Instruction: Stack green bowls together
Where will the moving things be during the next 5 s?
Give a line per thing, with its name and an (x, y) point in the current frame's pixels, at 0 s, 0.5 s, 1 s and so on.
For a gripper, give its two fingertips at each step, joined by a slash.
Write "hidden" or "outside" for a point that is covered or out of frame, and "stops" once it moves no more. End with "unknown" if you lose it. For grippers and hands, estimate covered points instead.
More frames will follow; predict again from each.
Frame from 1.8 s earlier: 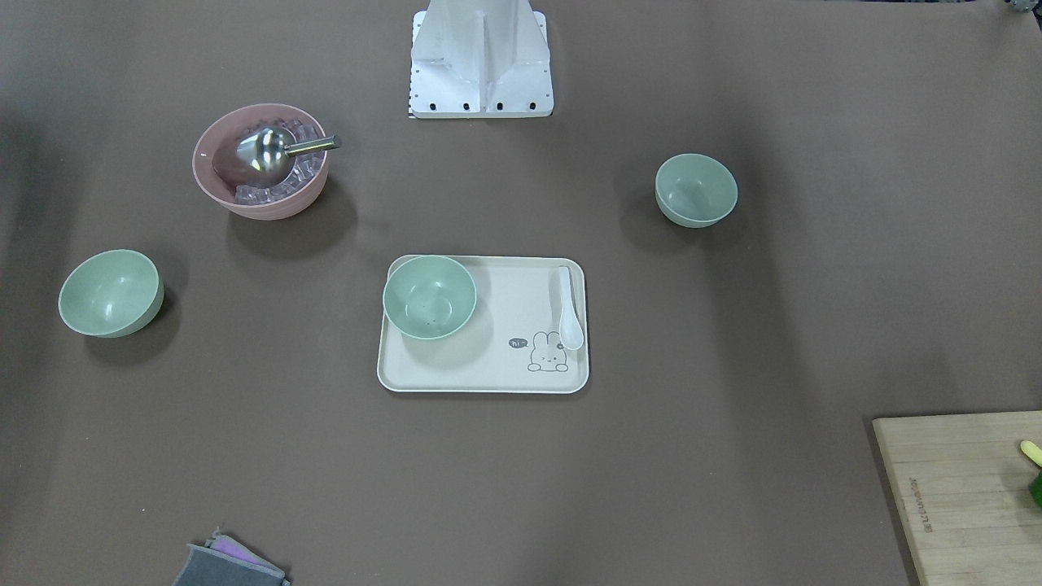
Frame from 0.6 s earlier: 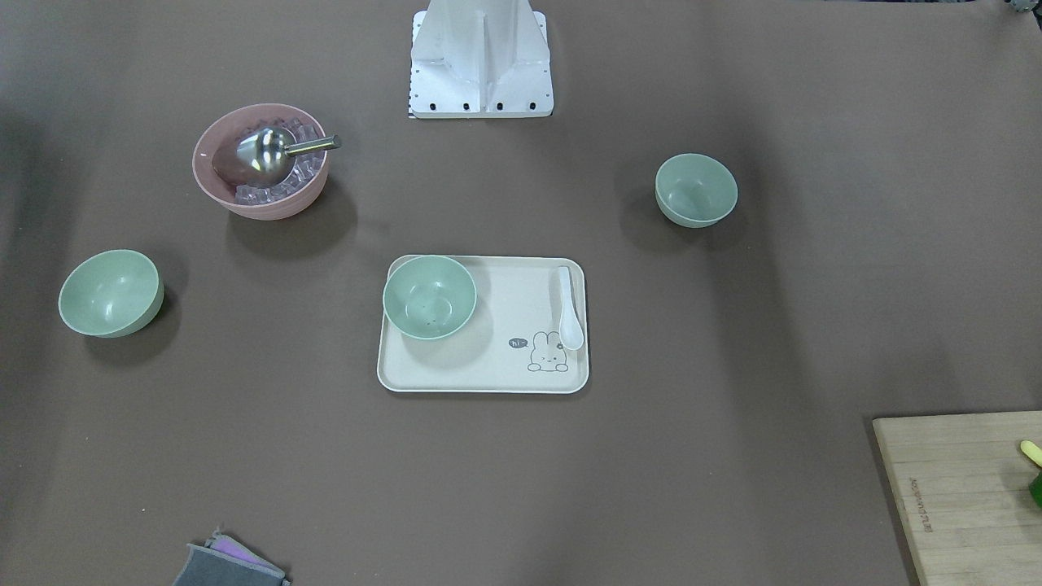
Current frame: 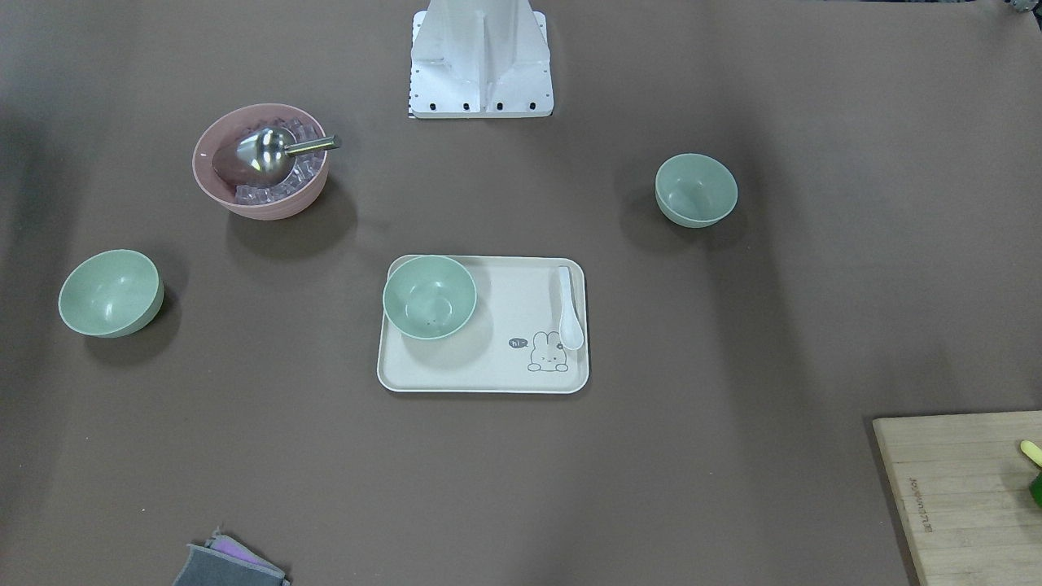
robot's left gripper: outside outside outside outside outside outside outside outside outside/(997, 248) (957, 272)/(900, 255) (837, 245)/(788, 232)

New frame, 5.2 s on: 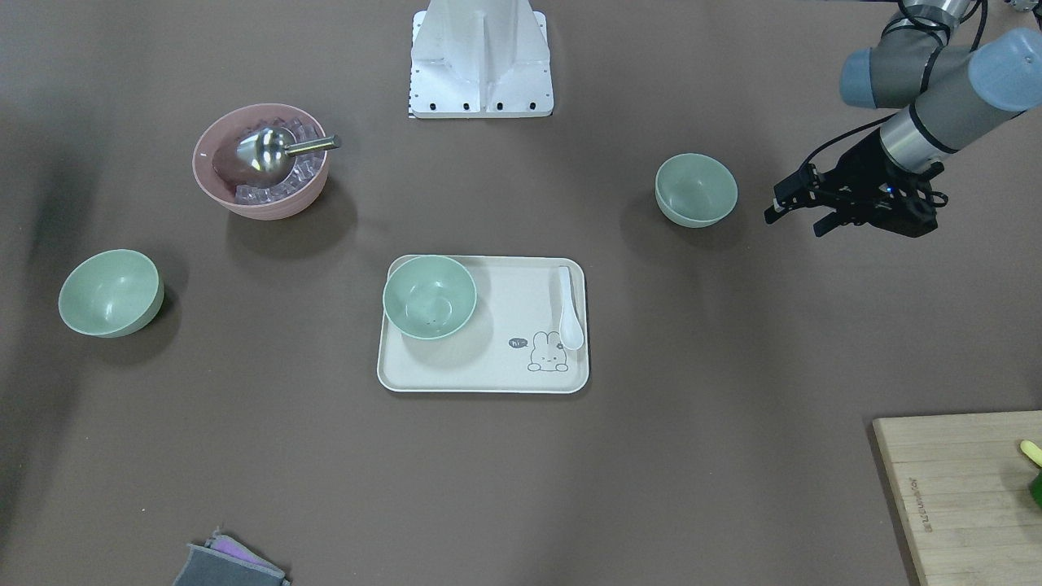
green bowl: (695, 190) (693, 190) (691, 190) (687, 183) (680, 170) (634, 168) (561, 175) (527, 188) (512, 204) (491, 227) (469, 252)
green bowl: (111, 293) (111, 293) (111, 293) (111, 293) (111, 293) (111, 293) (111, 293) (108, 292) (104, 292) (92, 287) (77, 282)
robot's left gripper: (813, 233)/(767, 221) (768, 214)/(725, 202) (742, 205)/(709, 195) (723, 199)/(721, 198) (706, 180)/(704, 179) (634, 189)/(632, 189) (589, 187)/(586, 186) (557, 209)/(554, 209) (552, 217)/(550, 216) (550, 222)/(547, 222) (522, 257)/(520, 257)
robot's right gripper: outside outside outside outside outside (48, 302)/outside (94, 300)/(40, 326) (107, 306)/(77, 321) (79, 313)/(76, 315) (66, 309)/(64, 311) (50, 304)/(48, 305)

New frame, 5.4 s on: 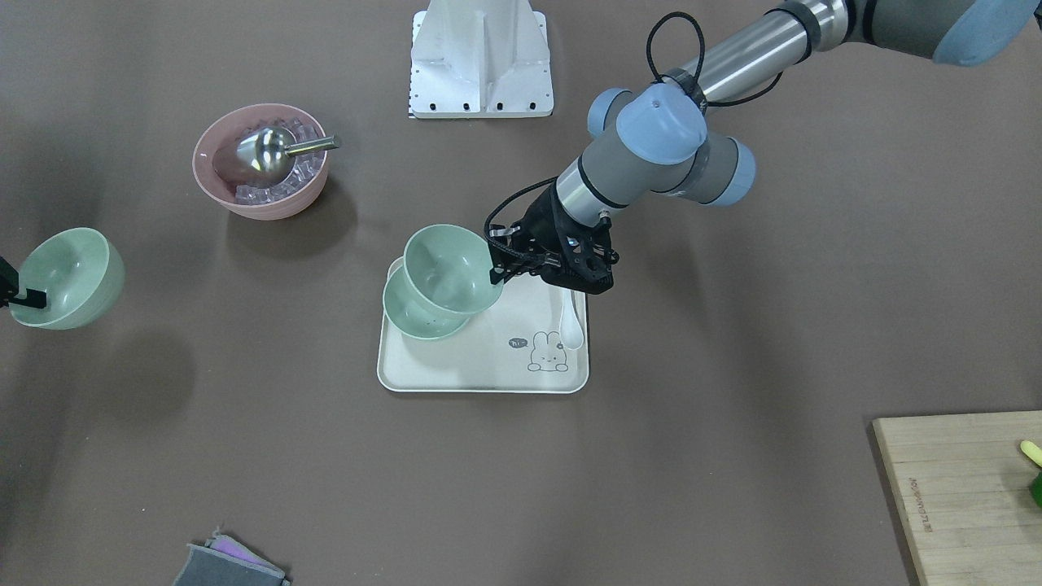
green bowl: (453, 270) (445, 277) (436, 286) (428, 293) stops
green bowl: (67, 278) (67, 279) (68, 281) (78, 285) (119, 296) (251, 280) (323, 272) (373, 268) (412, 267) (419, 278) (425, 288)
robot's left gripper: (497, 280)/(494, 280) (469, 280)/(467, 279) (473, 288)/(463, 286) (494, 295)/(446, 286) (546, 307)/(491, 301) (644, 308)/(591, 305) (665, 309)/(613, 306) stops
robot's right gripper: (49, 303)/(47, 304) (49, 304)/(47, 305) (49, 305)/(47, 307) (54, 308)/(51, 310) (92, 321)/(90, 322) (231, 309)/(229, 311) (332, 299)/(330, 301) (370, 294)/(367, 296) (382, 298)/(379, 300) (388, 300)/(386, 302) (401, 303)/(389, 312)

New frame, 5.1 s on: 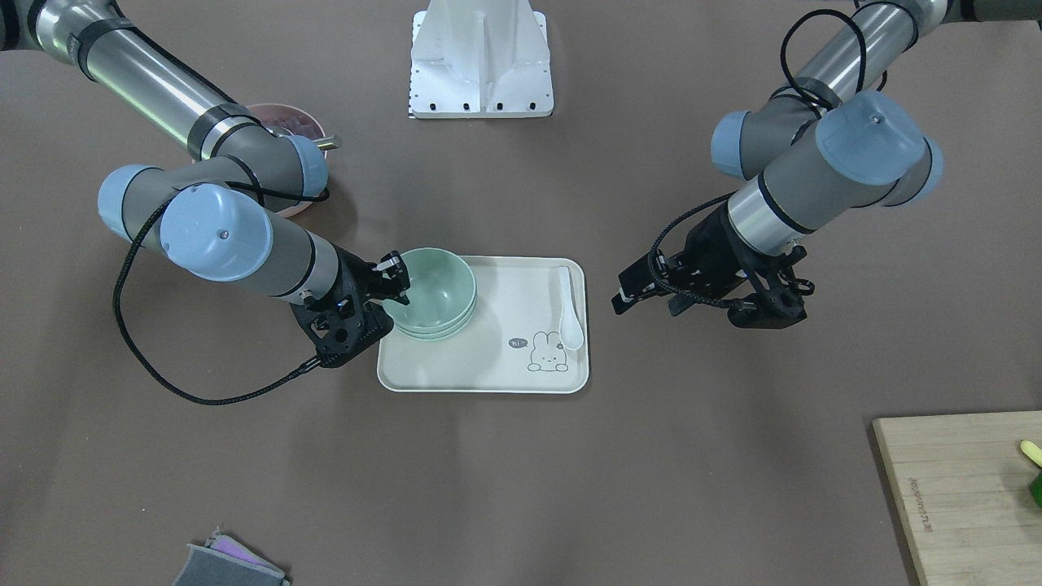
robot's left gripper: (668, 312)/(617, 309) (669, 312)/(617, 310) (705, 331)/(651, 324) (847, 375)/(789, 373) outside/(992, 352) outside outside outside outside outside outside
robot's right gripper: (405, 302)/(388, 314) (426, 294)/(376, 326) (389, 330)/(333, 360) (246, 384)/(180, 409) (26, 384)/outside outside outside outside outside outside outside

